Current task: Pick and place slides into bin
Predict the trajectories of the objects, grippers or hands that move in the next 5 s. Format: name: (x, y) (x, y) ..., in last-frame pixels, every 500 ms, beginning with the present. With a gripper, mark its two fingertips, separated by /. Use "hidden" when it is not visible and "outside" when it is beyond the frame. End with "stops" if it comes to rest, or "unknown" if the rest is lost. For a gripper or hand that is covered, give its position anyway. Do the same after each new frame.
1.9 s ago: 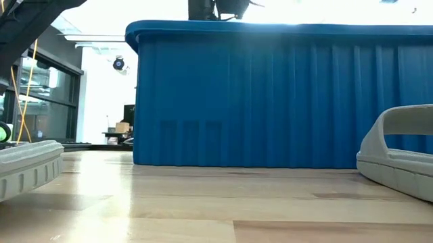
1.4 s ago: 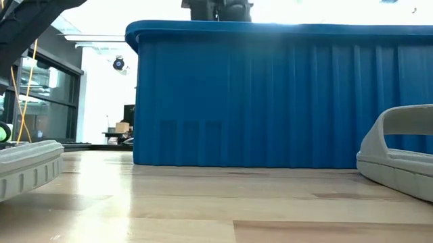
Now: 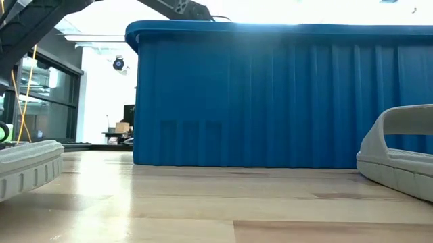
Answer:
left gripper: (202, 135)/(222, 135) (200, 143)/(219, 143) (201, 144)/(217, 144) (202, 141)/(219, 141) (201, 136)/(221, 136) (201, 143)/(218, 143) (203, 144)/(215, 144) (205, 144)/(212, 144) (201, 118)/(207, 118) (202, 68)/(208, 68) outside

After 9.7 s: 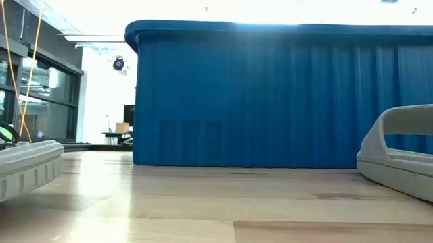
blue plastic bin: (284, 95) (284, 95) (284, 95) (284, 95) (284, 95) (284, 95) (282, 95) (278, 95) (275, 95) stops

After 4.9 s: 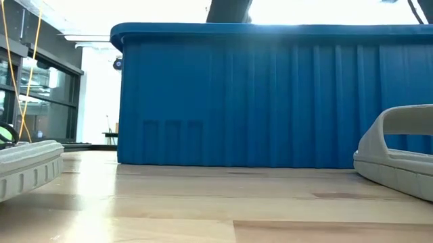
black slide sandal: (229, 11) (222, 11) (214, 11) (210, 11) (209, 11) (209, 11) (209, 11) (206, 11) (200, 10) (194, 9) (199, 8)

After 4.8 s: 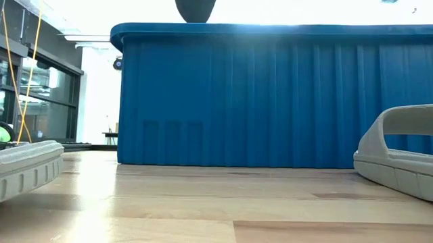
black slide sandal: (196, 9) (205, 7) (208, 6) (221, 9) (218, 11) (213, 12) (209, 12) (208, 12) (201, 12) (198, 14) (206, 28)

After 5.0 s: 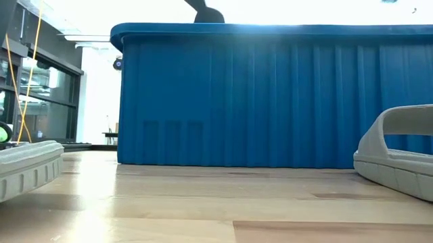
black slide sandal: (206, 28) (198, 31) (189, 16) (191, 23) hidden hidden hidden hidden hidden hidden hidden
left gripper: (201, 15)/(206, 11) (191, 18)/(197, 14) outside (179, 5)/(185, 3) (176, 53)/(183, 49) (179, 61)/(187, 56) (177, 69)/(192, 59) stops
right gripper: outside outside outside outside outside outside outside outside (253, 4)/(256, 3) (260, 15)/(268, 18) (252, 41)/(267, 43)

